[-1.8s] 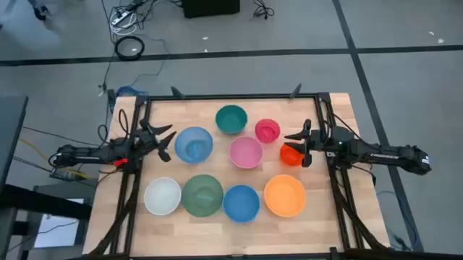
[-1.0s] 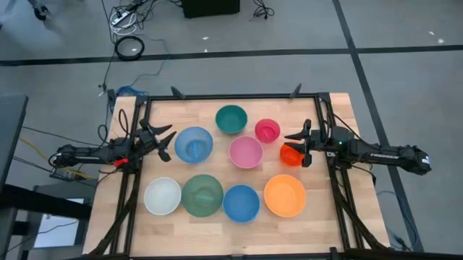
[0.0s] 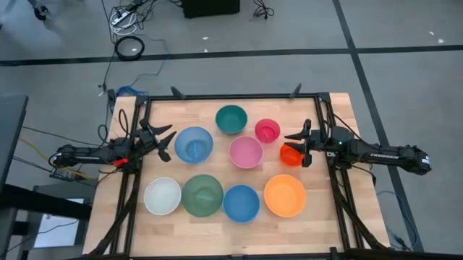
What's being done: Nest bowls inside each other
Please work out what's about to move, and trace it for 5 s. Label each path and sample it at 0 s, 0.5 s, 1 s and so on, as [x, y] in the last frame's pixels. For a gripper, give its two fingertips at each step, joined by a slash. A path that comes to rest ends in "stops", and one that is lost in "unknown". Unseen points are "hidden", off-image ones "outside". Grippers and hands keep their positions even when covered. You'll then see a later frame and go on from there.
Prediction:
robot's left gripper: [173, 126]/[177, 133] [173, 126]/[177, 133] [172, 125]/[174, 130] [164, 118]/[166, 122] [169, 118]/[173, 124] [174, 110]/[180, 115] [177, 111]/[182, 115] [179, 115]/[184, 119] [181, 130]/[183, 134] [168, 133]/[175, 139] [175, 134]/[182, 139]
robot's right gripper: [284, 142]/[285, 138] [284, 142]/[285, 138] [291, 135]/[290, 130] [299, 118]/[300, 113] [288, 110]/[291, 107] [274, 111]/[277, 107] [269, 119]/[272, 115] [269, 119]/[272, 115] [271, 116]/[273, 113] [270, 117]/[274, 112] [268, 120]/[275, 112]

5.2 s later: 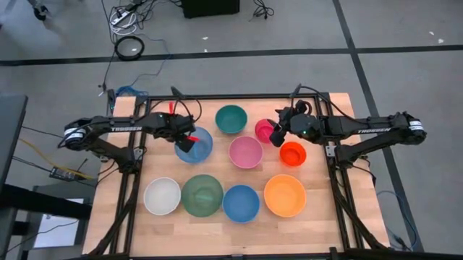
translucent blue bowl: [194, 145] [194, 145] [197, 144] [203, 141] [204, 156] [200, 186] [201, 193] stops
robot's left gripper: [175, 134]/[182, 140] [179, 134]/[185, 138] [182, 133]/[182, 133] [188, 122]/[188, 122] [191, 141]/[191, 141] [190, 170]/[190, 170] [192, 169]/[193, 172] [191, 169]/[193, 173] [190, 170]/[192, 175] [188, 178]/[191, 182] [194, 166]/[197, 170]

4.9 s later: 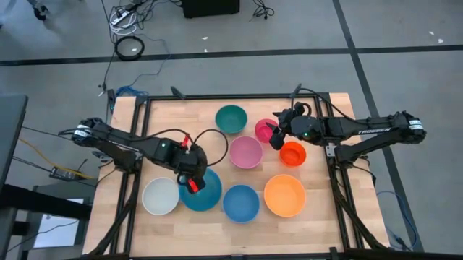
large orange bowl: [285, 196] [285, 196] [285, 196] [285, 196] [285, 196] [285, 196] [285, 199] [279, 199] [259, 193] [220, 196] [206, 196]
robot's left gripper: [196, 168]/[198, 173] [193, 170]/[195, 174] [192, 179]/[194, 183] [199, 168]/[201, 173] [185, 147]/[188, 152] [170, 139]/[173, 144] [168, 139]/[171, 144] [168, 138]/[171, 143] [168, 138]/[171, 143] [170, 139]/[173, 144] [171, 141]/[175, 146]
robot's right gripper: [266, 123]/[272, 115] [266, 123]/[272, 115] [266, 123]/[272, 114] [268, 130]/[273, 121] [287, 167]/[291, 160] [299, 189]/[305, 182] [298, 193]/[304, 186] [294, 185]/[295, 185] [263, 177]/[263, 177] [222, 178]/[222, 178] [210, 176]/[210, 175]

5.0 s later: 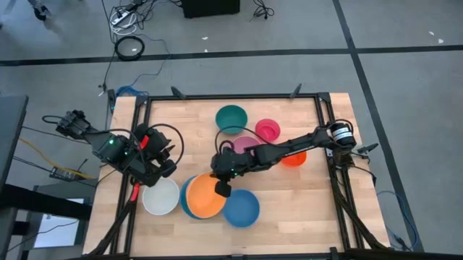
light pink bowl: [246, 152] [246, 152] [246, 152] [246, 152] [246, 153] [238, 157] [228, 162] [218, 168] [213, 174] [208, 181] [204, 190]
robot's right gripper: [210, 176]/[210, 175] [214, 174]/[216, 168] [241, 158]/[243, 152] [244, 167]/[246, 160] [242, 169]/[244, 161] [244, 170]/[246, 163] [242, 164]/[242, 164] [220, 183]/[220, 183] [213, 192]/[213, 192] [215, 197]/[214, 194] [235, 195]/[235, 192]

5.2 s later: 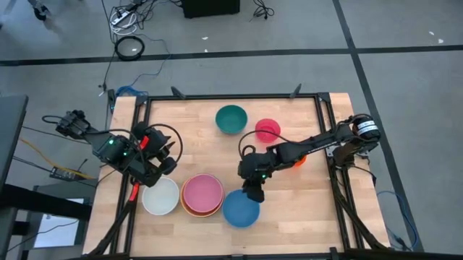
solid blue bowl: [241, 208] [241, 208] [241, 208] [244, 207] [248, 207] [227, 195] [213, 190] [210, 194] [206, 194] [205, 193] [204, 191]
robot's right gripper: [243, 193]/[243, 189] [248, 190]/[248, 186] [248, 191]/[249, 185] [248, 198]/[249, 192] [246, 191]/[246, 191] [222, 179]/[222, 179] [208, 175]/[208, 175] [207, 181]/[207, 178] [205, 179]/[205, 174] [207, 176]/[207, 171] [209, 173]/[210, 168]

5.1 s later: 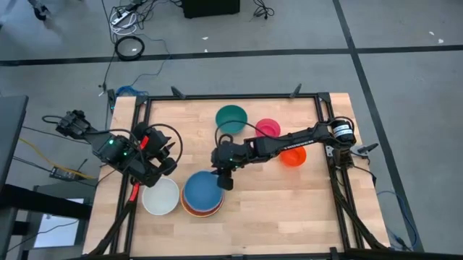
white bowl: [161, 196] [161, 196] [161, 196] [161, 196] [161, 196] [161, 196] [161, 195] [162, 187] [169, 172] [187, 173] [198, 181]
robot's left gripper: [171, 138]/[175, 143] [170, 139]/[173, 144] [162, 160]/[164, 165] [159, 197]/[161, 202] [157, 202]/[157, 207] [161, 212]/[161, 218] [162, 210]/[162, 216] [165, 208]/[166, 209] [164, 182]/[164, 182] [188, 193]/[188, 193] [190, 207]/[190, 207]
robot's right gripper: [212, 173]/[212, 168] [216, 166]/[217, 161] [269, 136]/[270, 133] [276, 147]/[281, 140] [284, 152]/[290, 143] [284, 153]/[290, 143] [284, 153]/[290, 143] [283, 153]/[289, 143] [281, 146]/[287, 138] [273, 148]/[278, 140] [274, 147]/[279, 139]

